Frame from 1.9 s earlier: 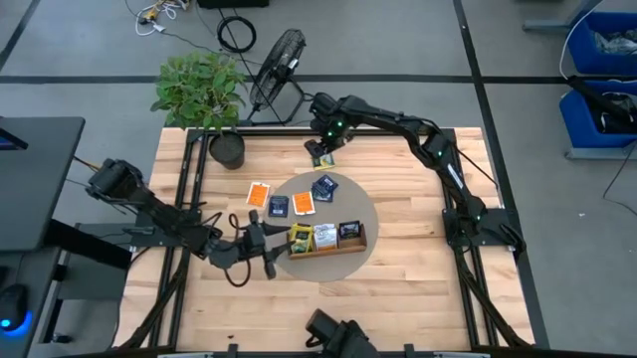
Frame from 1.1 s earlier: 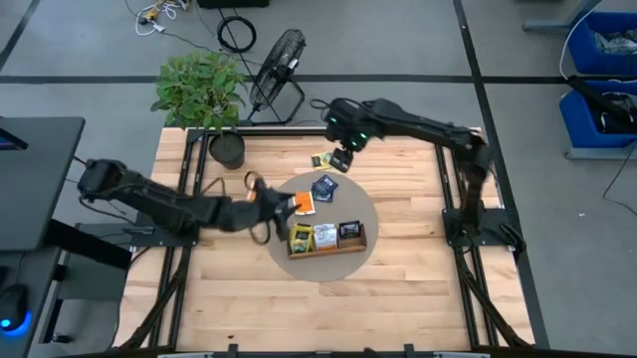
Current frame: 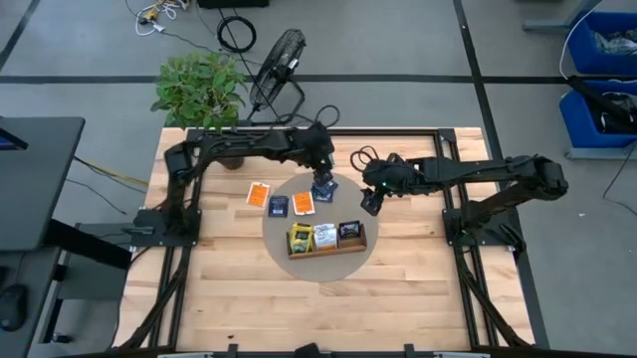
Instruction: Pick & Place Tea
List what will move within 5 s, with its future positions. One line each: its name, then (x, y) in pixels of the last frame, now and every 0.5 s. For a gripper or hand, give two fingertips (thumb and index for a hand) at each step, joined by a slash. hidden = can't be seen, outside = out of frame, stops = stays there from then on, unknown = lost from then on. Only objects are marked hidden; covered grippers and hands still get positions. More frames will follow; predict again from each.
hand on the left: outside outside outside outside outside outside outside (303, 342)/(310, 329) (306, 327)/(316, 317) stops
robot's left gripper: (324, 157)/(329, 168) (323, 147)/(330, 157) (323, 149)/(332, 156) (314, 152)/(324, 159) (315, 156)/(325, 161) (313, 157)/(323, 163) (303, 155)/(307, 164) (323, 151)/(315, 160) (315, 149)/(306, 157) (322, 153)/(313, 160) (321, 152)/(312, 160)
robot's right gripper: (362, 191)/(370, 178) (359, 200)/(367, 188) (360, 206)/(368, 193) (360, 207)/(368, 194) (358, 207)/(366, 194) (358, 208)/(366, 195) (358, 209)/(365, 196) stops

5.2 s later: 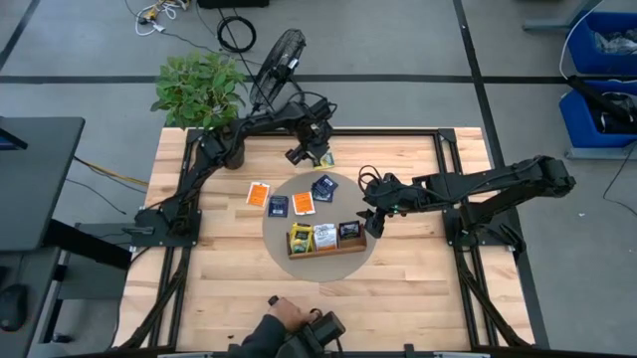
hand on the left: (306, 324)/(317, 314) (308, 328)/(318, 318) (309, 340)/(318, 326) (311, 356)/(315, 345) outside outside outside outside outside outside outside
robot's left gripper: (320, 151)/(311, 159) (316, 153)/(308, 158) (321, 148)/(314, 155) (331, 135)/(331, 142) (335, 167)/(336, 172) (313, 193)/(314, 196) (305, 218)/(307, 220) (273, 227)/(274, 229) (259, 206)/(261, 208) (257, 185)/(259, 187) (275, 192)/(276, 193)
robot's right gripper: (357, 214)/(363, 200) (358, 217)/(363, 203) (358, 216)/(364, 202) (371, 205)/(380, 192) (378, 198)/(387, 185) (385, 180)/(394, 167) (346, 154)/(353, 145) (319, 154)/(328, 144) (325, 149)/(329, 135) (322, 157)/(323, 144) (322, 137)/(333, 129)

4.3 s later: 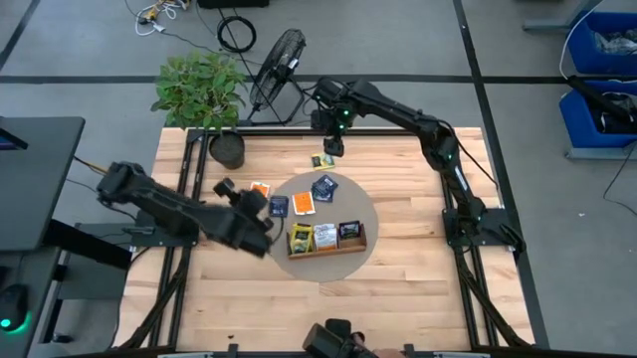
robot's left gripper: (255, 189)/(256, 190) (271, 188)/(272, 190) (276, 193)/(278, 195) (268, 184)/(269, 186) (261, 172)/(263, 174) (262, 171)/(263, 173) (264, 172)/(266, 174) (266, 168)/(268, 169) (292, 169)/(293, 170) (315, 153)/(316, 154) (327, 145)/(330, 149)
robot's right gripper: (326, 151)/(327, 138) (323, 145)/(329, 135) (310, 161)/(323, 158) (311, 159)/(327, 164) (324, 154)/(341, 159) (320, 158)/(335, 163) (318, 155)/(323, 157) (332, 136)/(332, 135) (351, 136)/(352, 133) (366, 143)/(368, 140) (368, 152)/(370, 149)

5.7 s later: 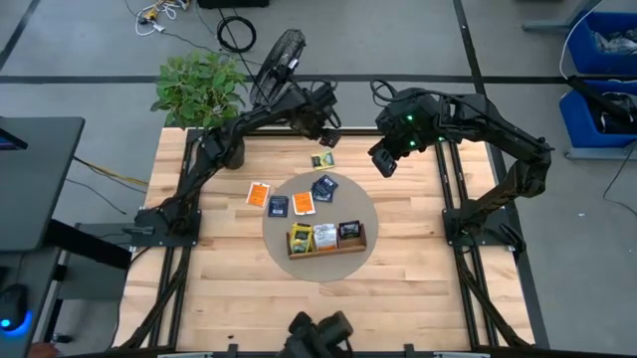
hand on the left: outside outside outside outside outside (297, 356)/(302, 349) (292, 351)/(297, 340) (279, 347)/(284, 335) (282, 342)/(289, 330) (296, 334)/(304, 320) (304, 325)/(305, 308)
robot's left gripper: (319, 142)/(329, 147) (310, 157)/(319, 164) (315, 158)/(324, 165) (315, 162)/(323, 169) (309, 165)/(313, 171) (315, 154)/(315, 154) (319, 153)/(319, 153) (309, 158)/(309, 158) (298, 153)/(298, 153) (322, 141)/(322, 141) (330, 141)/(330, 141)

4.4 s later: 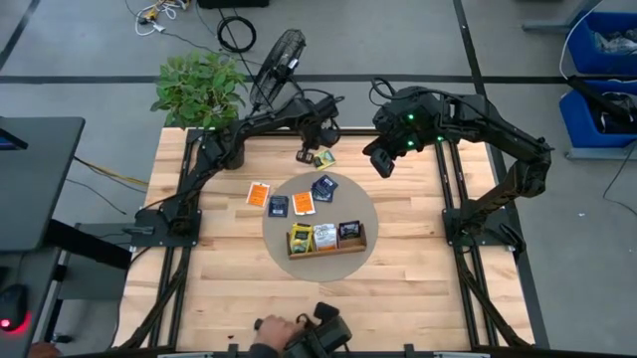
yellow-green tea packet: (323, 160) (323, 160) (323, 160) (323, 160) (318, 159) (301, 163) (286, 168) stops
hand on the left: (295, 336)/(304, 322) (302, 327)/(305, 310) (310, 317)/(307, 298) (304, 318)/(300, 302) (294, 321)/(288, 305) (275, 334)/(267, 319) (266, 348)/(255, 334) (264, 340)/(260, 325) (270, 342)/(276, 329) (269, 346)/(276, 334) (265, 347)/(272, 336)
robot's left gripper: (316, 146)/(316, 146) (328, 141)/(328, 141) (322, 152)/(322, 152) (316, 158)/(316, 158) (310, 161)/(310, 161) (293, 169)/(293, 169) (284, 171)/(284, 171) (291, 160)/(288, 165) (292, 162)/(284, 173) (292, 168)/(287, 175) (287, 169)/(287, 170)

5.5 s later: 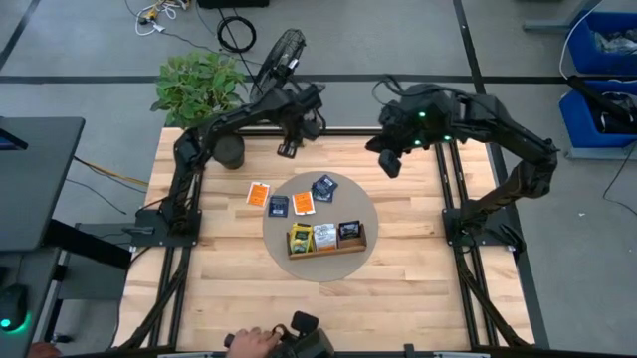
yellow-green tea packet: hidden hidden hidden (358, 114) (363, 112) (364, 112) (365, 112) (365, 118) (360, 142) (359, 159) (354, 166)
robot's left gripper: (299, 140)/(299, 141) (331, 125)/(331, 126) (348, 105)/(349, 105) (354, 106)/(354, 106) (358, 105)/(358, 106) (359, 105)/(359, 105) (360, 105)/(361, 106) (354, 99)/(356, 105) (327, 95)/(333, 106) (312, 132)/(315, 143) (323, 156)/(323, 167)
robot's right gripper: (366, 148)/(367, 145) (399, 128)/(401, 126) (366, 137)/(371, 133) (358, 130)/(365, 126) (358, 126)/(362, 124) (359, 124)/(361, 123) (359, 125)/(359, 125) (368, 132)/(368, 132) (371, 153)/(371, 153) (372, 166)/(372, 166) (374, 165)/(374, 165)

